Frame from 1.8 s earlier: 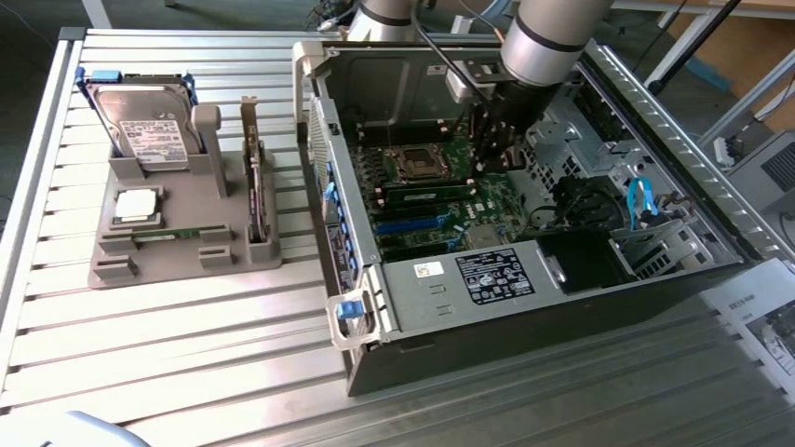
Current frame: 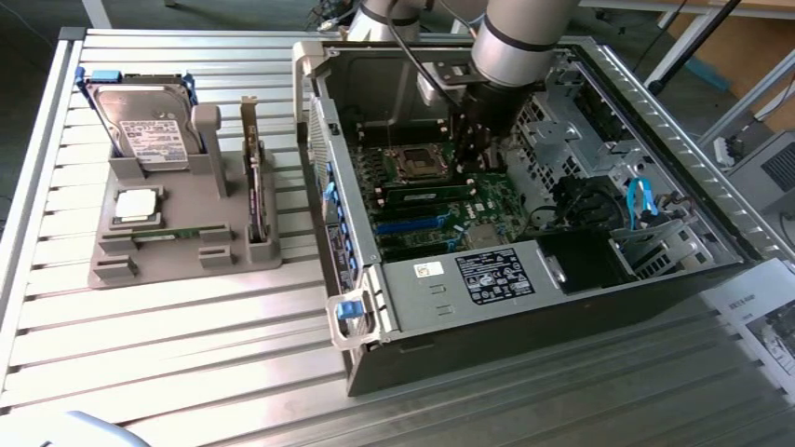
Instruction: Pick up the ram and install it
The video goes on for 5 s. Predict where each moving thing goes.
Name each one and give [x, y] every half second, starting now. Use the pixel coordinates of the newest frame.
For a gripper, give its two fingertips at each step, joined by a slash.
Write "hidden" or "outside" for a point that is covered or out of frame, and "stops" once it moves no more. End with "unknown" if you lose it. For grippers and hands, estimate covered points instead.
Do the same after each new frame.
gripper: [454, 177]/[454, 177] [449, 178]/[449, 178] [444, 178]/[444, 178] [440, 179]/[440, 179] [437, 179]/[437, 179] [433, 179]/[433, 180] [430, 186]/[430, 186] stops

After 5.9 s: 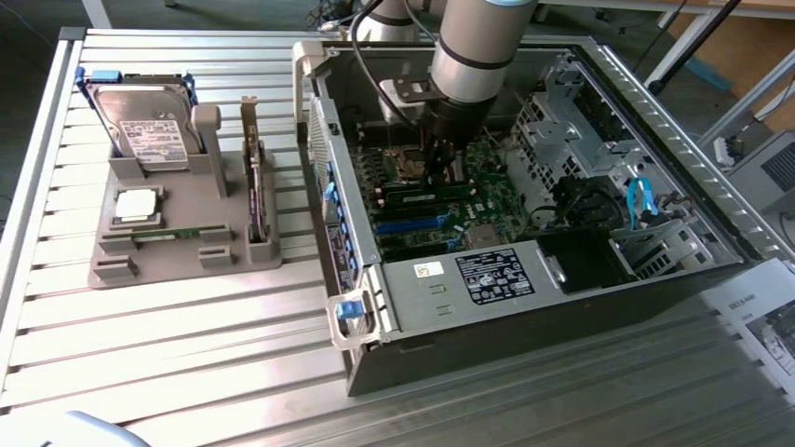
gripper: [429, 189]/[429, 189] [429, 187]/[429, 188] [430, 185]/[430, 185] [431, 182]/[431, 182] [432, 181]/[432, 181] [432, 180]/[432, 180] [430, 181]/[430, 181] [423, 181]/[423, 181] [415, 182]/[415, 182] [408, 183]/[408, 183] [402, 183]/[402, 184]

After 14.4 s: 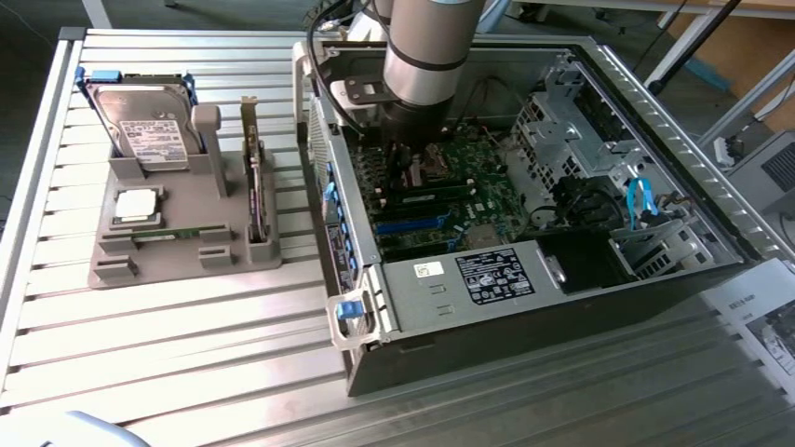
gripper: [393, 194]/[393, 194] [393, 194]/[393, 194] [393, 194]/[393, 194] [393, 192]/[393, 192] [394, 189]/[394, 189] [395, 185]/[395, 185] [396, 180]/[396, 180] [398, 175]/[398, 175] [399, 168]/[399, 168] [400, 165]/[400, 165] [401, 161]/[401, 161]

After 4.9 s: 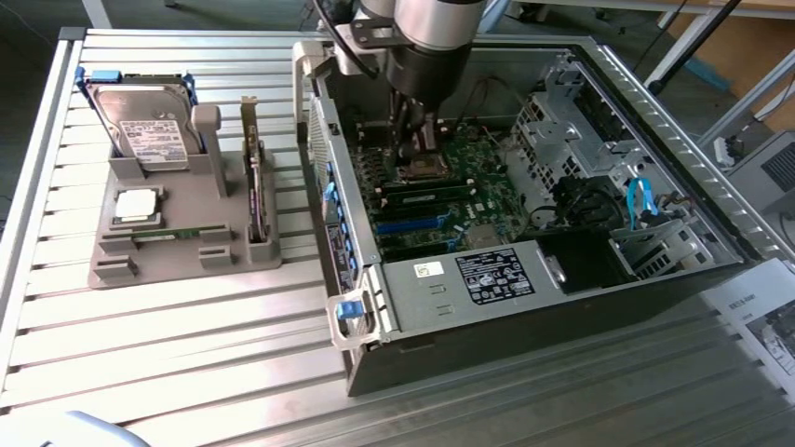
gripper: [401, 162]/[401, 162] [402, 158]/[402, 159] [403, 156]/[403, 156] [403, 153]/[404, 153] [404, 150]/[404, 150] [405, 147]/[405, 147] [406, 143]/[406, 143] [407, 139]/[407, 139] [408, 137]/[408, 137] stops

